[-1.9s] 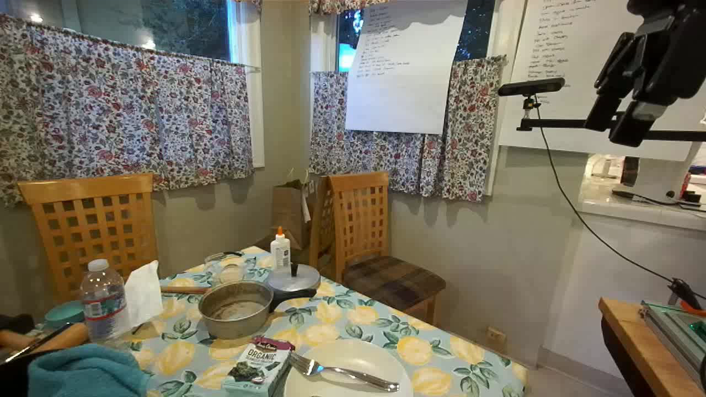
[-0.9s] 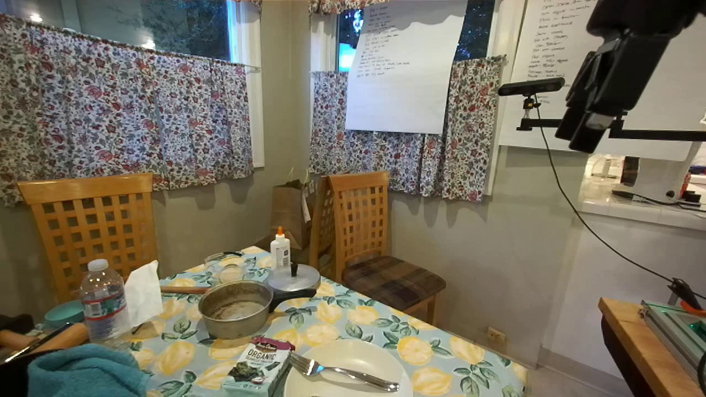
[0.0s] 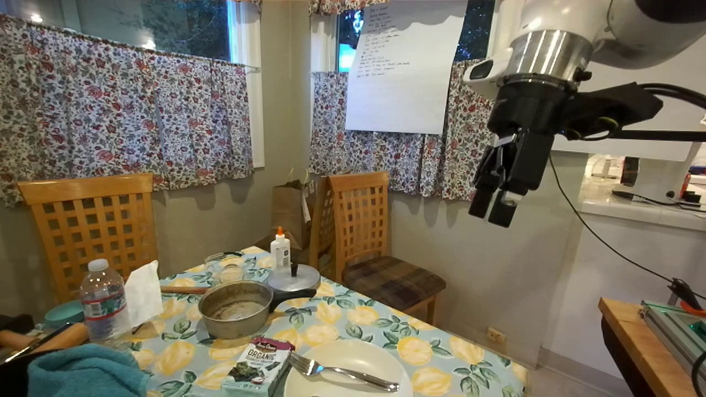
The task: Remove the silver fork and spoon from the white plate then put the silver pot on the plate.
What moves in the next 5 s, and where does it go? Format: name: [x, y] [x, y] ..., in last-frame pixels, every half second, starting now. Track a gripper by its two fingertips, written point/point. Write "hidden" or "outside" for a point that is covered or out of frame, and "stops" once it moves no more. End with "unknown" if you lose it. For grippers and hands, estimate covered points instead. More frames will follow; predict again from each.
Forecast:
gripper: [475, 215]/[494, 223] [472, 233]/[491, 243] [470, 238]/[484, 248] [449, 269]/[460, 288] [405, 294]/[412, 320] [406, 303]/[412, 328] [382, 305]/[386, 334] [359, 328]/[360, 359] [347, 344]/[348, 377] [339, 363]/[338, 385] [333, 376]/[333, 380]

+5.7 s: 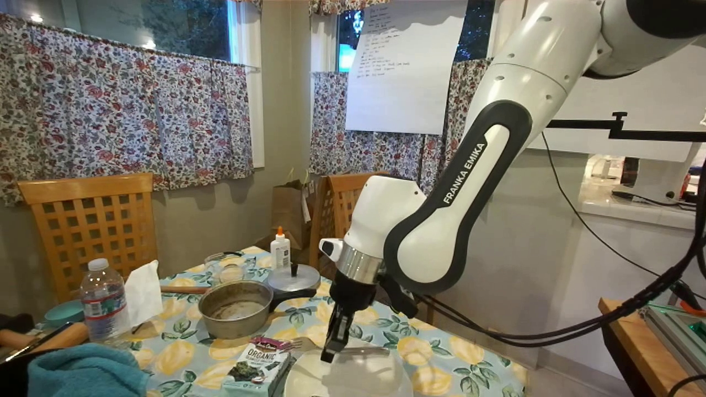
silver fork: [339, 350] [364, 334] [387, 321] [391, 327] [395, 332] stops
silver spoon: hidden hidden hidden hidden hidden hidden hidden hidden [345, 395] [344, 394] [345, 364]
gripper: [326, 359]/[326, 361] [355, 332]/[354, 333] [382, 326]/[381, 328] [387, 324]/[384, 331] [383, 316]/[374, 334] [362, 321]/[354, 347] [350, 356]/[351, 389] [344, 381]/outside [341, 393]/outside outside [336, 369]/[337, 371]

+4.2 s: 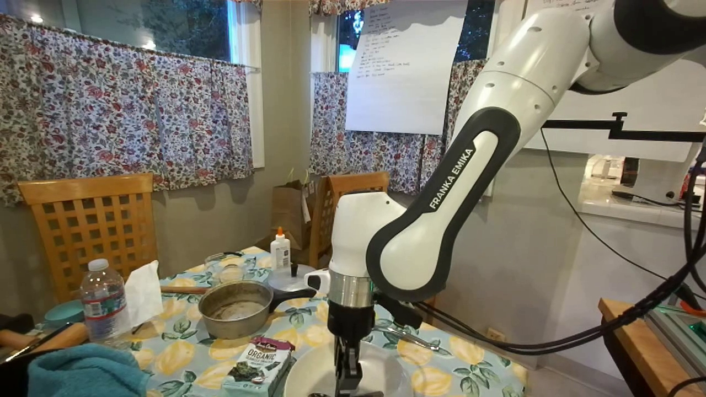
silver spoon: [345, 395] [343, 391] [346, 346] [364, 336] [382, 326] [383, 332] [382, 340] stops
gripper: outside [340, 395]/outside [343, 349]/[343, 351] [373, 329]/[373, 331] [381, 322]/[380, 323] [382, 332]/[382, 333] [379, 332]/[377, 339] [371, 313]/[364, 332] [362, 281]/[351, 300] [359, 274]/[348, 293] [350, 263]/[338, 281]

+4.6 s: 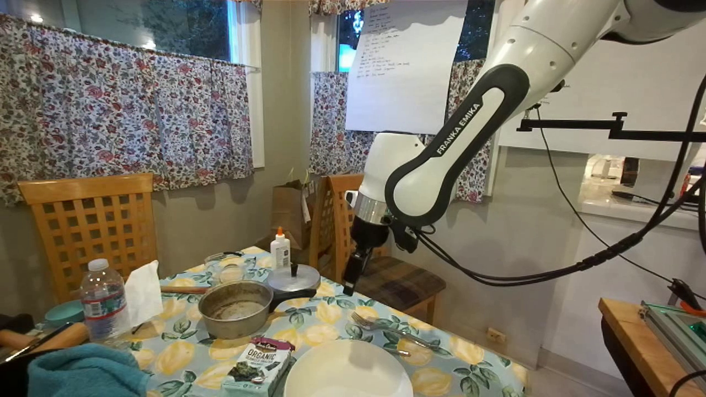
clear glass cup: [231, 270] [231, 270] [231, 270] [231, 270] [231, 270] [231, 270] [231, 270] [238, 269] [247, 271] stops
gripper: [359, 274]/[348, 294] [347, 260]/[334, 276] [335, 266]/[321, 281] [324, 272]/[313, 289] [313, 282]/[306, 301] [306, 291]/[302, 305] [303, 297]/[301, 306] [302, 303]/[302, 305] [305, 309]/[305, 309] [309, 314]/[309, 314] [307, 301]/[307, 311]

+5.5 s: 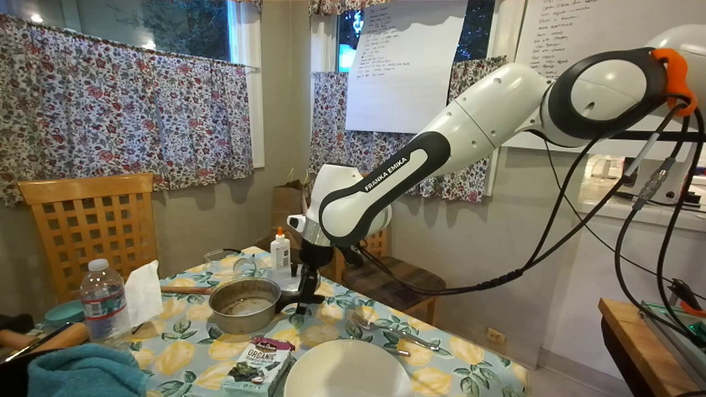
silver pot with black handle: [255, 305] [255, 305] [255, 305] [250, 309] [247, 308] [247, 302] [252, 302] [264, 304] [283, 313] [306, 331] [321, 347]
gripper: [303, 292]/[301, 313] [299, 295]/[297, 316] [294, 299]/[290, 318] [285, 306]/[283, 313] [284, 308]/[283, 313] [284, 301]/[283, 306] [290, 296]/[291, 300] [304, 291]/[306, 296] [324, 296]/[328, 300] [349, 308]/[354, 311] [365, 324]/[371, 328]

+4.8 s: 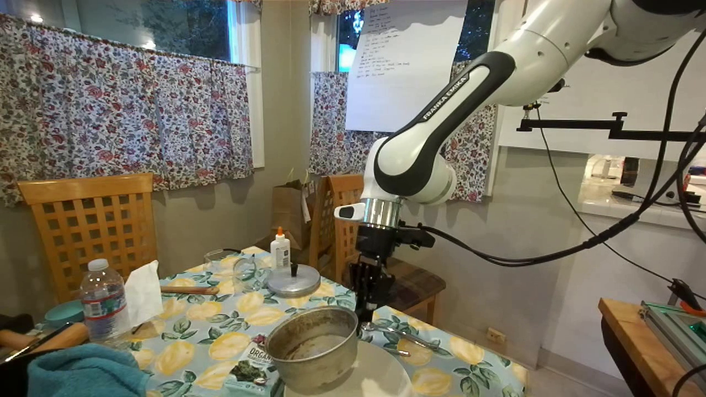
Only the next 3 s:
silver pot with black handle: [320, 344] [324, 351] [339, 364] [345, 368] [348, 370] stops
gripper: [361, 317]/[366, 321] [366, 326]/[372, 330] [379, 337]/[386, 341] [384, 341]/[391, 345] [385, 344]/[393, 349] [383, 346]/[392, 352] [372, 334]/[395, 352]

